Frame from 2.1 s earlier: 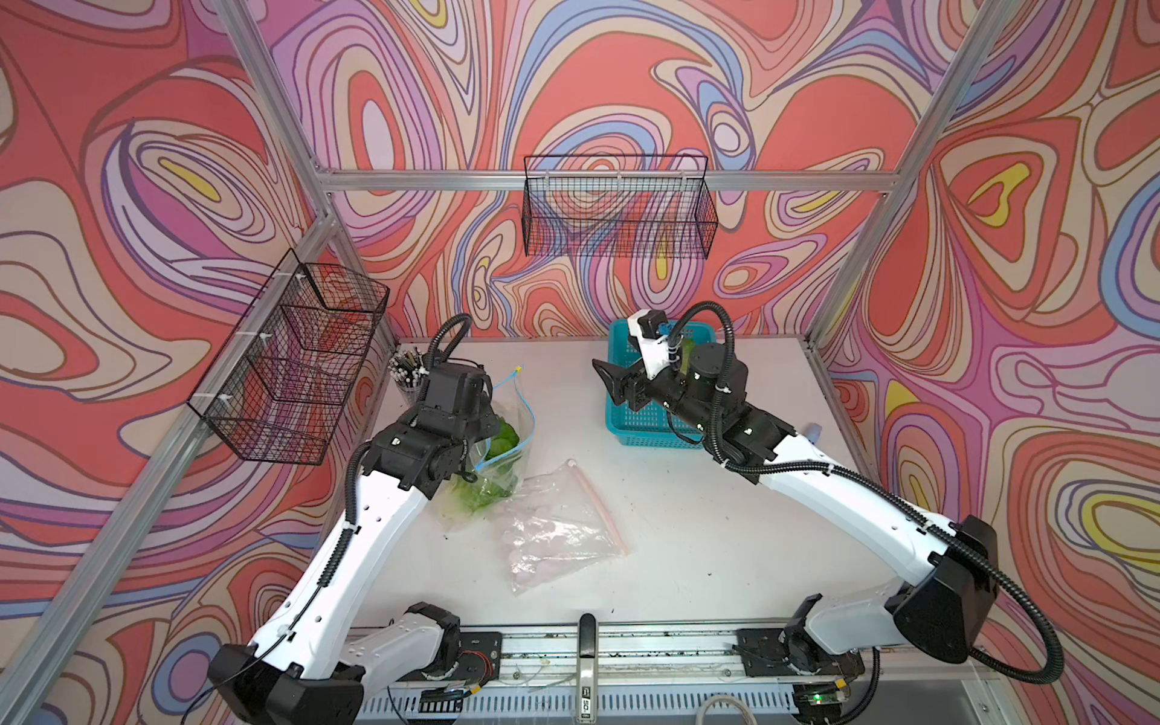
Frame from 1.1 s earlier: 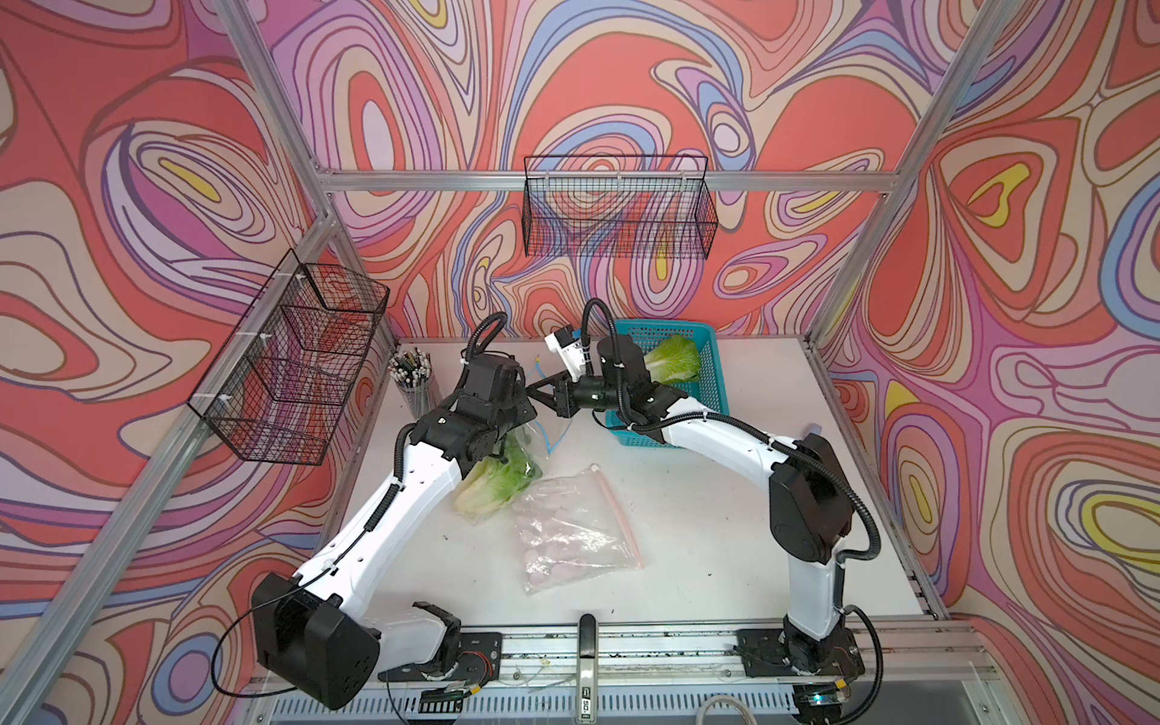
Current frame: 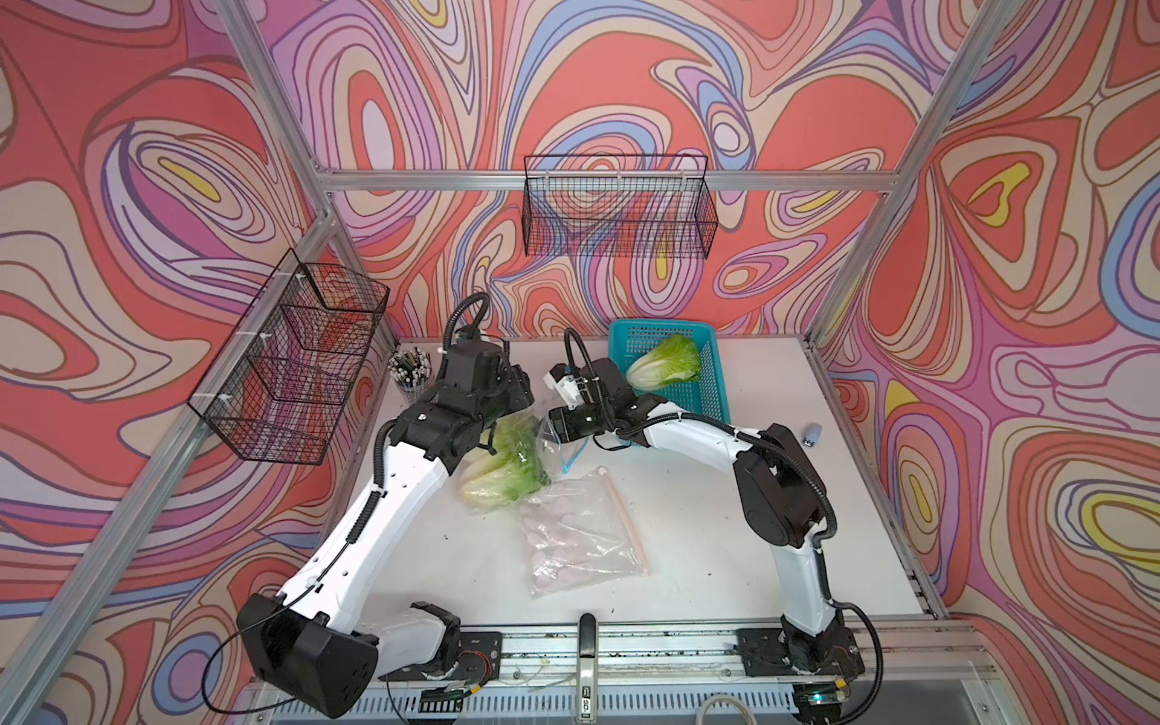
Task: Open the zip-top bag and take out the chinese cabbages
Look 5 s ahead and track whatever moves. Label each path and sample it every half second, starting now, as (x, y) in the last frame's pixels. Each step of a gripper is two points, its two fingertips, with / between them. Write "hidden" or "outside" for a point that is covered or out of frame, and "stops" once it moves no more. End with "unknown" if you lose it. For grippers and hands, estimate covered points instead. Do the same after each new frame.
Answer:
left gripper: (527, 382)/(531, 401) (480, 403)/(484, 420) (474, 429)/(473, 445) (468, 455)/(462, 471) (467, 448)/(462, 459) (466, 444)/(462, 451) (466, 450)/(463, 456) (469, 453)/(465, 458) (475, 449)/(471, 455) (473, 448)/(469, 453) (465, 449)/(463, 455)
right gripper: (544, 424)/(547, 433) (546, 427)/(550, 436) (547, 428)/(550, 437) (547, 430)/(551, 439) (547, 438)/(551, 450) (547, 444)/(550, 460) (543, 446)/(547, 465) (541, 448)/(545, 468) (538, 448)/(542, 468) (538, 446)/(542, 464) (547, 447)/(549, 458)

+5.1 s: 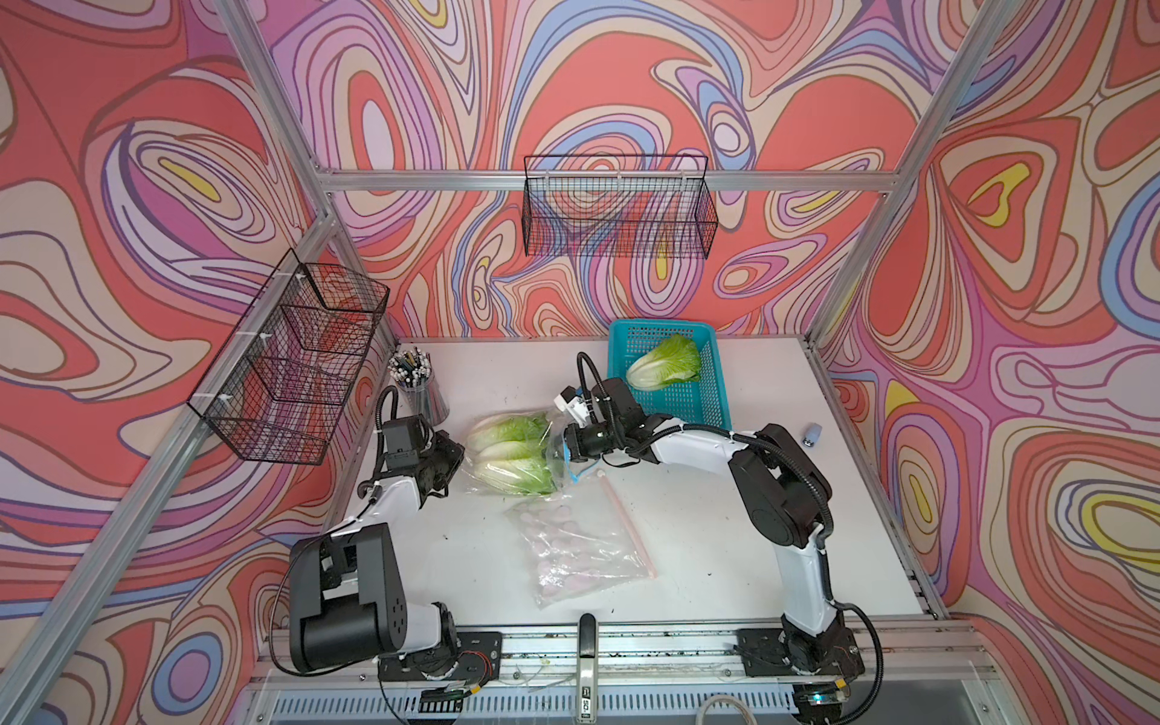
chinese cabbage: (513, 473) (525, 464) (530, 459) (537, 456) (540, 455) (548, 447) (557, 439) (569, 437) (581, 438) (593, 436) (605, 428)
chinese cabbage: (507, 433) (497, 433) (488, 436) (480, 440) (478, 440) (480, 442) stops
right gripper: (549, 448)/(551, 457) (557, 443)/(559, 451) (560, 438)/(562, 445) (564, 435)/(566, 443) (565, 435)/(567, 442) (569, 429)/(571, 437) (574, 424)/(576, 431) (580, 422)/(582, 429) (586, 421)/(588, 428) (594, 419)/(596, 426) (604, 413)/(606, 420)

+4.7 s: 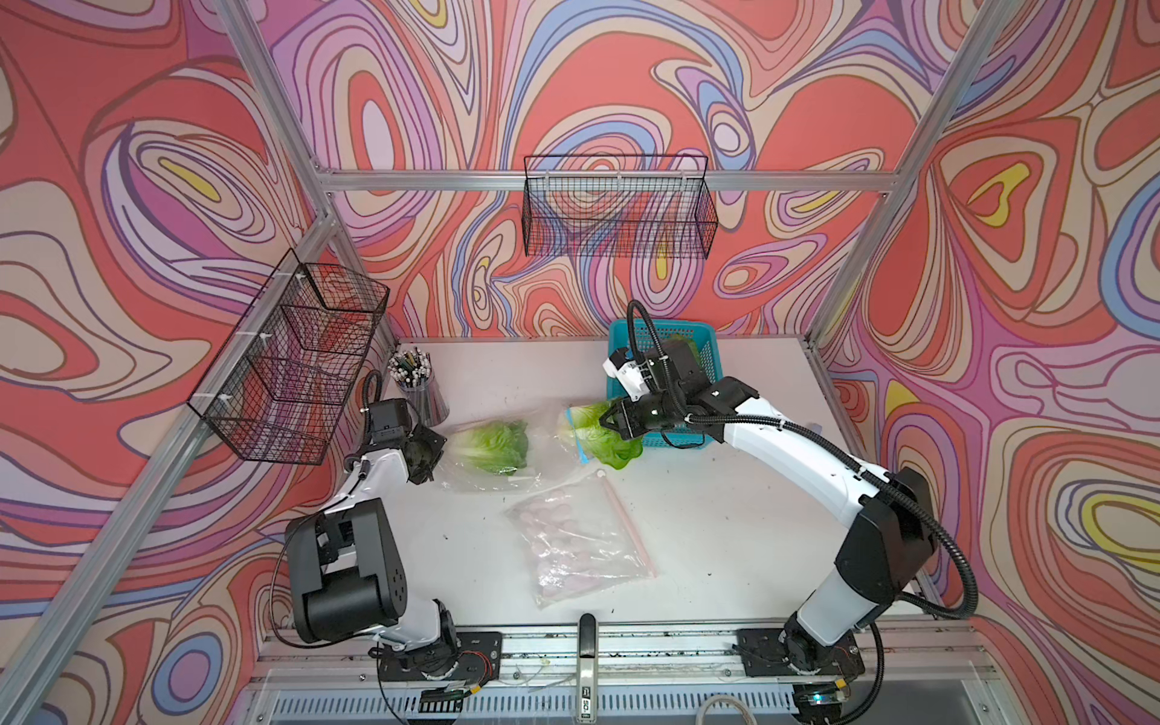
chinese cabbage: (598, 433) (611, 424) (623, 411) (638, 401) (652, 395) stops
right gripper: (598, 417)/(600, 424) (609, 410)/(611, 417) (621, 397)/(623, 405) (637, 387)/(639, 394) (655, 378)/(657, 386) (665, 378)/(668, 385) (673, 374)/(678, 385) (637, 358)/(643, 369) (589, 399)/(593, 407) (575, 434)/(578, 441) (567, 445)/(571, 450)

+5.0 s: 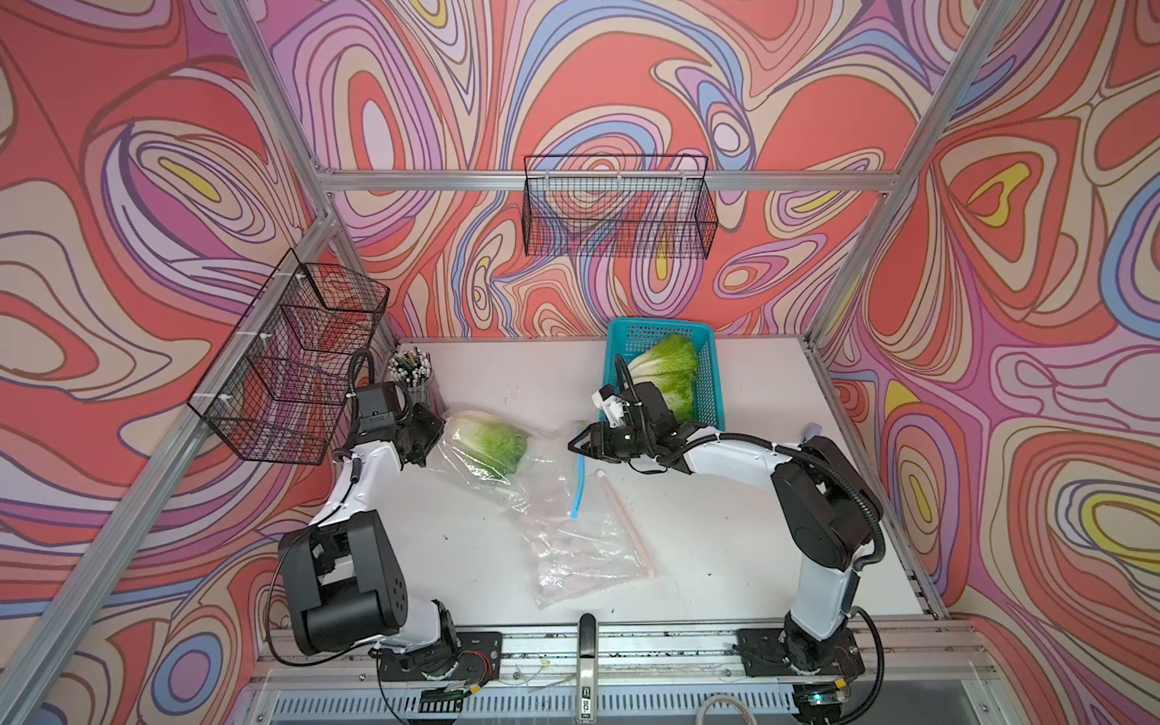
chinese cabbage: (486, 442) (486, 442) (486, 442) (493, 434) (510, 435) (522, 438) (531, 444) stops
left gripper: (444, 420)/(442, 426) (444, 420)/(442, 426) (444, 420)/(442, 426) (450, 400)/(448, 406) (455, 391)/(454, 396) (452, 390)/(450, 396) (448, 411)/(446, 417) stops
right gripper: (567, 444)/(571, 449) (569, 453)/(573, 460) (564, 453)/(565, 460) (572, 458)/(573, 464) (575, 453)/(577, 459) (576, 439)/(578, 445) (575, 415)/(576, 420) (571, 415)/(574, 423) (577, 412)/(581, 421) (592, 434)/(596, 443) (583, 441)/(585, 454)

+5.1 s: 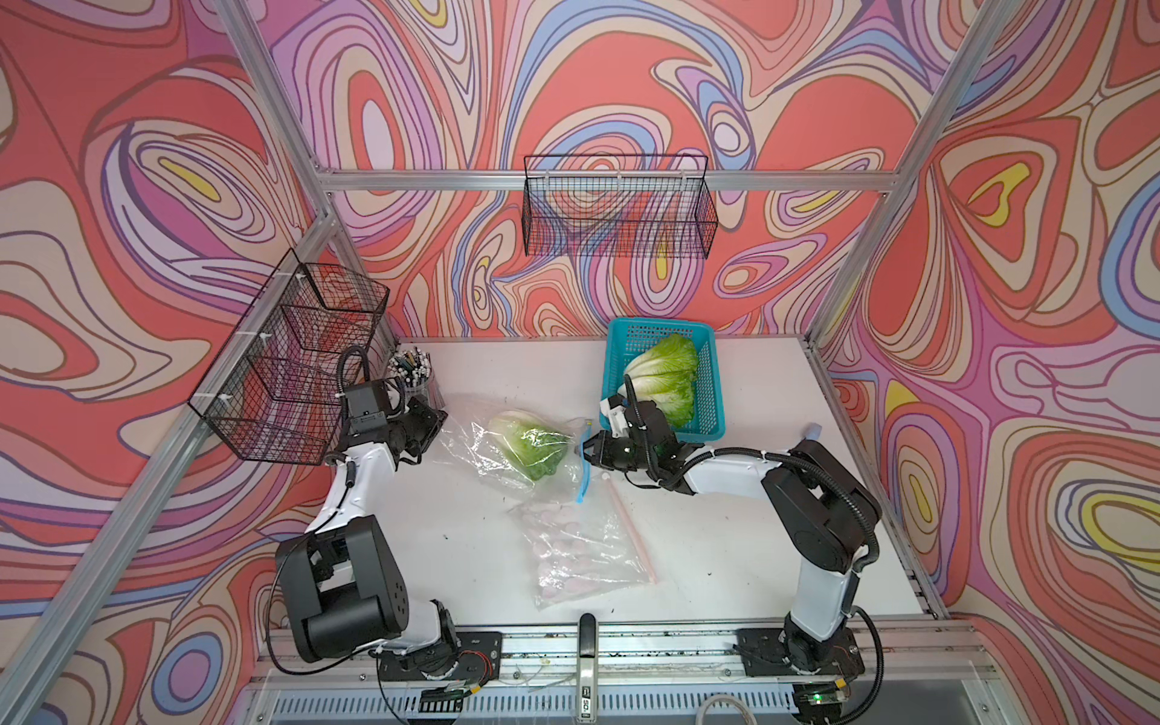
left gripper: (446, 413)/(444, 419) (446, 411)/(444, 417) (447, 411)/(445, 417) (454, 412)/(452, 417) (467, 413)/(465, 419) (493, 420)/(491, 425) (515, 427)/(513, 433) (520, 426)/(518, 431) (486, 417)/(484, 423) (472, 419)/(470, 424) (460, 419)/(459, 424)
right gripper: (582, 442)/(584, 455) (573, 439)/(575, 455) (563, 438)/(565, 457) (559, 440)/(561, 460) (553, 439)/(555, 460) (544, 437)/(548, 459) (540, 439)/(546, 459) (542, 440)/(546, 453) stops

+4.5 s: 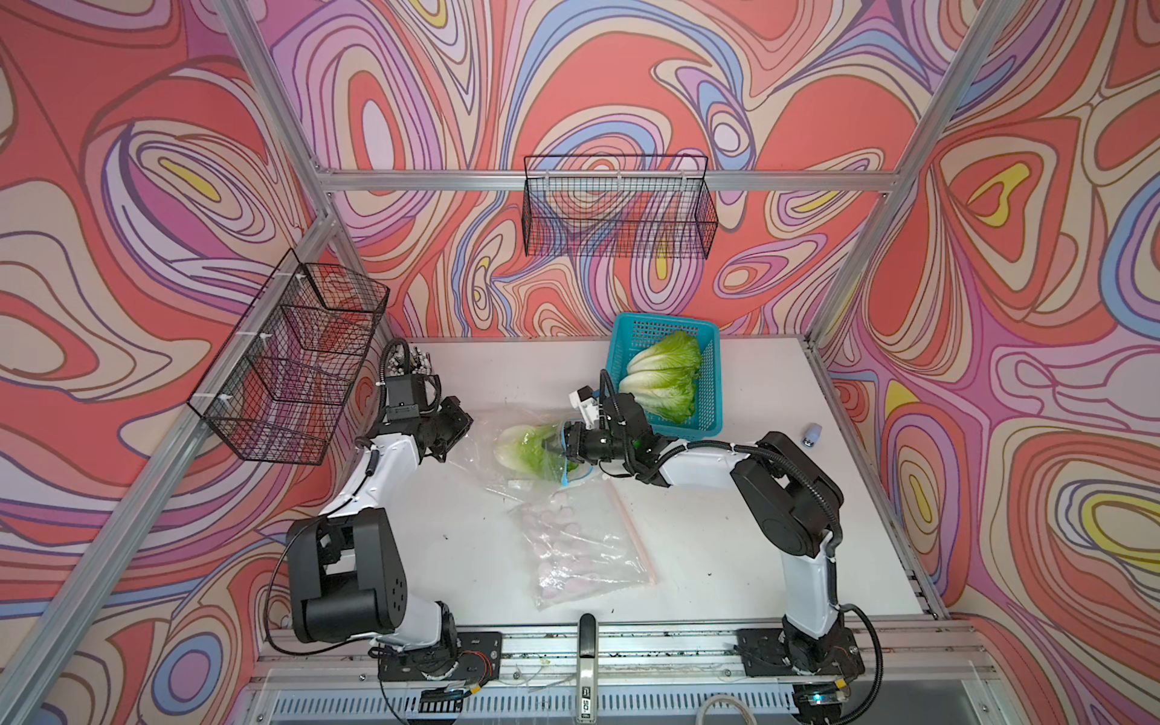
chinese cabbage: (533, 449) (535, 449) (538, 449) (544, 449) (553, 442) (555, 440) (560, 434) (572, 432) (587, 433) (604, 433) (616, 437)
left gripper: (471, 419)/(469, 424) (460, 419)/(458, 424) (448, 419)/(446, 424) (443, 419)/(441, 424) stops
right gripper: (544, 440)/(546, 448) (546, 440)/(548, 448) (549, 440)/(551, 448) (552, 440)/(554, 448) (558, 437)/(560, 444) (567, 433)/(569, 440) (576, 429)/(578, 436) (583, 426)/(585, 433) (591, 426)/(593, 433) (604, 428)/(605, 435) (618, 433)/(620, 440)

